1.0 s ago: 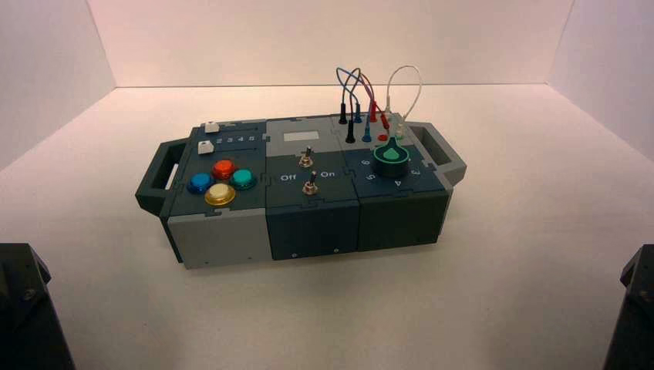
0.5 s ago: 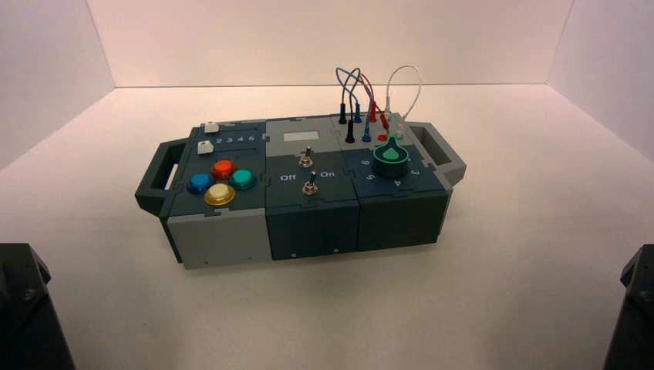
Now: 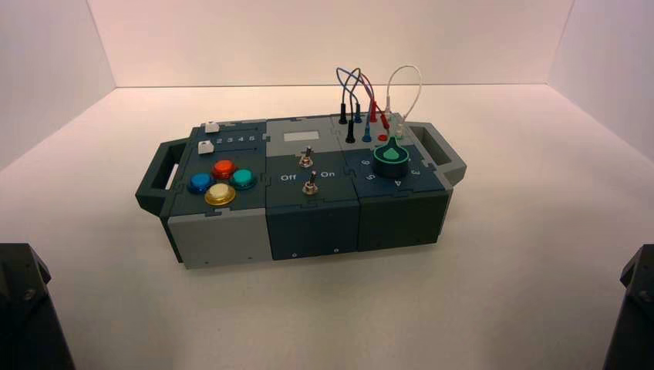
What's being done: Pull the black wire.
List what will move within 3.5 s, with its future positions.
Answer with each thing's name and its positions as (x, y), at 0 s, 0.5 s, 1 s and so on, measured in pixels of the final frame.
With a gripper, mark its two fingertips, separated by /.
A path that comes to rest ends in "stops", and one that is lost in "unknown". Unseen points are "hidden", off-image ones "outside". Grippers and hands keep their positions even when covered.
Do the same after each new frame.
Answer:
black wire: (349, 104) (349, 104) (349, 104) (349, 104) (349, 104) (349, 99) (349, 90) (350, 89)
robot's left gripper: outside outside outside (187, 16)/(188, 16) (227, 105)/(227, 105) (227, 107)/(228, 107) (227, 104)/(227, 105) (225, 95)/(225, 95)
robot's right gripper: outside (413, 22)/(471, 34) (344, 104)/(402, 99) (322, 127)/(377, 118) (324, 126)/(377, 119) (344, 129)/(352, 127) (351, 69)/(360, 69) (318, 65)/(373, 63)

